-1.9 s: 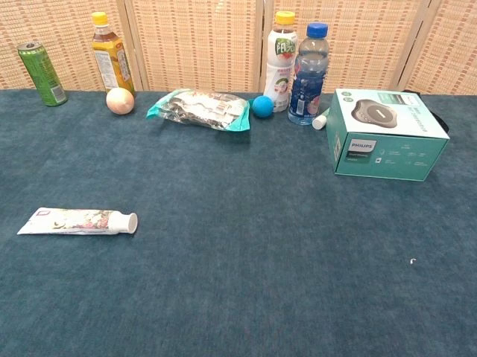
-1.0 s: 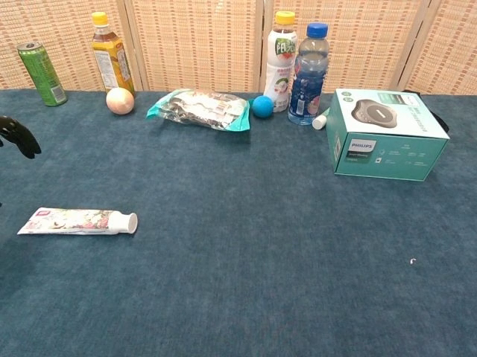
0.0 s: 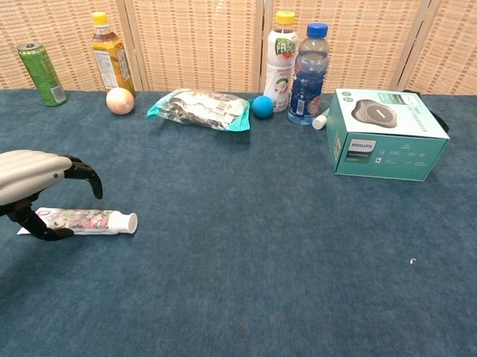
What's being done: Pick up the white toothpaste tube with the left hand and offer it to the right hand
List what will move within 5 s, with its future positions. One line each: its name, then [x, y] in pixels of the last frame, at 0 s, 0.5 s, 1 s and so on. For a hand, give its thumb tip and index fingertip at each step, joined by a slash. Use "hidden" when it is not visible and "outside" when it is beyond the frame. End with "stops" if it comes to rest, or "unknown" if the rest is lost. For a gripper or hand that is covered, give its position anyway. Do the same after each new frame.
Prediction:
white floral toothpaste tube: [79, 222] [79, 222] [79, 222] [78, 223] [76, 222] [79, 215] [77, 212] [97, 187] [130, 161] [153, 140] [170, 128]
left robot hand: [73, 233]/[99, 198] [81, 239]/[104, 207] [83, 237]/[101, 210] [83, 237]/[97, 213] [83, 231]/[92, 212] [84, 223]/[91, 205] [85, 218]/[89, 200] [101, 196]/[106, 177] [131, 168]/[140, 144] [151, 150]/[160, 119] [166, 139]/[176, 104]
right robot hand: outside outside outside outside outside outside outside outside outside [422, 85]/[364, 8] [331, 84]/[274, 20]

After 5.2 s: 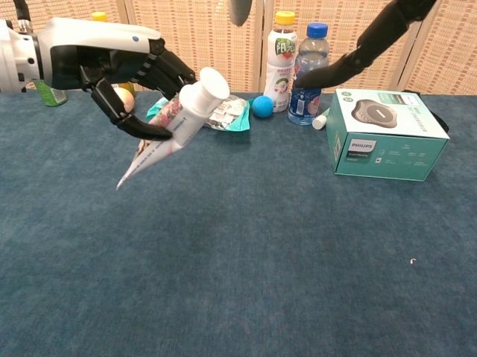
white floral toothpaste tube: [177, 123] [183, 123] [187, 120] [189, 118] [189, 119] [188, 119] [185, 108] [173, 90] [159, 77] [148, 89] [126, 140]
left robot hand: [171, 135]/[183, 97] [180, 134]/[189, 96] [186, 131]/[195, 93] [187, 129]/[196, 91] [188, 129]/[197, 91] [189, 131]/[196, 90] [186, 121]/[193, 80] [175, 98]/[183, 59] [162, 79]/[166, 41] [148, 93]/[154, 56] [128, 143]/[143, 118]
right robot hand: [295, 84]/[238, 25] [265, 97]/[213, 48] [253, 94]/[210, 50] [243, 92]/[208, 58] [238, 94]/[213, 62] [234, 88]/[213, 56] [230, 73]/[215, 40] [230, 46]/[216, 19] [235, 10]/[221, 0] [271, 0]/[250, 0] outside

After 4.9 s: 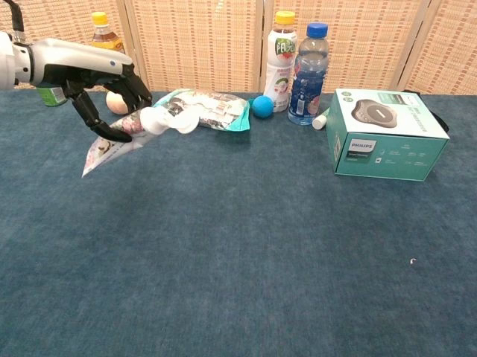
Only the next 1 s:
white floral toothpaste tube: [130, 136] [112, 155] [115, 174]
left robot hand: [131, 139]/[146, 113] [114, 160]/[131, 138] [89, 146]/[102, 136]

